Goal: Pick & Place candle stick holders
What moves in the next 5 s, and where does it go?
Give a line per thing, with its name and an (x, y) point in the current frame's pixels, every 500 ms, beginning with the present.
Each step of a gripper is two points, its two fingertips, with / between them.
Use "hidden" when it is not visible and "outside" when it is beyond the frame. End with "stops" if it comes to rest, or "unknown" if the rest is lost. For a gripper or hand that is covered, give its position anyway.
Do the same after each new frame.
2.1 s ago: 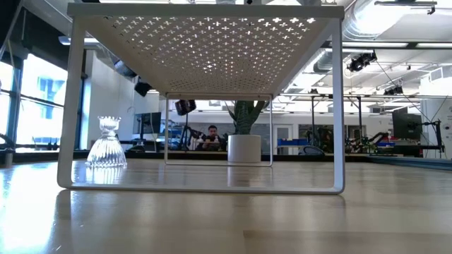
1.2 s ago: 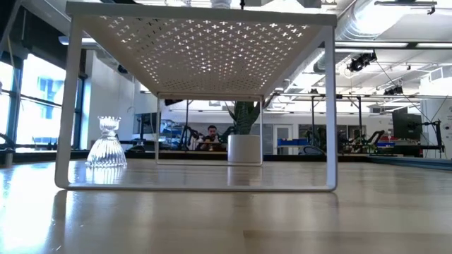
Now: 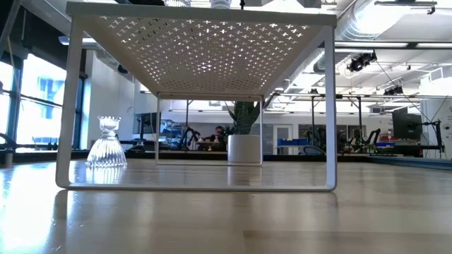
robot's left gripper: (197, 78)/(197, 78) (198, 78)/(198, 78) (199, 80)/(199, 80) (203, 82)/(203, 82) (197, 76)/(197, 76) (173, 68)/(173, 68) (160, 23)/(160, 23) outside (96, 41)/(97, 29) (110, 72)/(105, 60) (115, 101)/(106, 93)

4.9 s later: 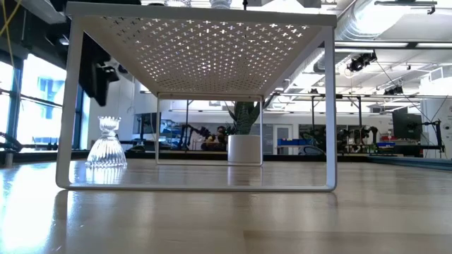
ribbed glass candlestick holder: (107, 143) (107, 143) (107, 143) (105, 143) (103, 143) (99, 143) (95, 143) (93, 143) (86, 142) (64, 130) (72, 71)
robot's left gripper: (109, 100)/(99, 91) (123, 103)/(113, 96) (121, 108)/(111, 100) (117, 120)/(107, 112) (116, 121)/(109, 114) (114, 122)/(109, 115) (108, 122)/(108, 116) (105, 122)/(107, 119) (102, 121)/(102, 121) (78, 109)/(78, 109) (75, 54)/(75, 53)

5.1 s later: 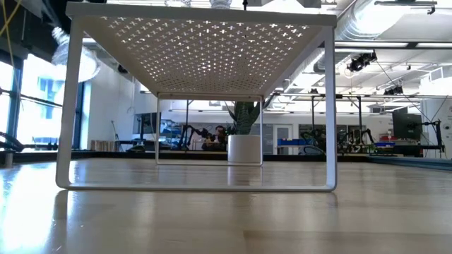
robot's left gripper: (78, 40)/(78, 39) outside outside outside outside outside outside outside outside outside outside

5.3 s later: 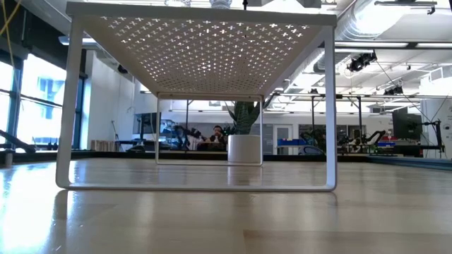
ribbed glass candlestick holder: (221, 4) (221, 4) (221, 4) (221, 4) (221, 4) (221, 4) (221, 4) (221, 4) (221, 4) (213, 4) (212, 4)
robot's right gripper: outside outside outside outside outside (250, 24)/(248, 35) (240, 21)/(236, 31) (240, 30)/(237, 39) (239, 37)/(236, 44) (223, 36)/(220, 44) (214, 37)/(212, 45)

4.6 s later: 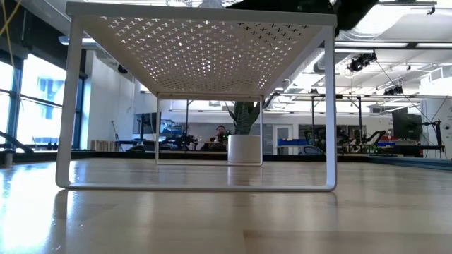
robot's right gripper: (217, 35)/(214, 43) (214, 37)/(212, 46) (214, 40)/(212, 52) (221, 40)/(219, 53) (226, 35)/(223, 48) (225, 36)/(223, 49) (224, 34)/(223, 48) (229, 31)/(224, 49) (227, 31)/(223, 53) (234, 33)/(229, 54) (252, 13)/(246, 36)

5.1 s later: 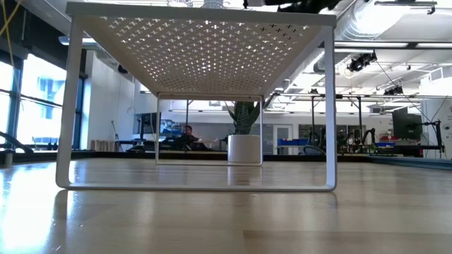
robot's left gripper: outside outside outside outside outside outside outside outside outside outside (123, 28)/(123, 28)
robot's right gripper: (259, 8)/(253, 32) outside outside outside outside outside outside outside outside outside outside

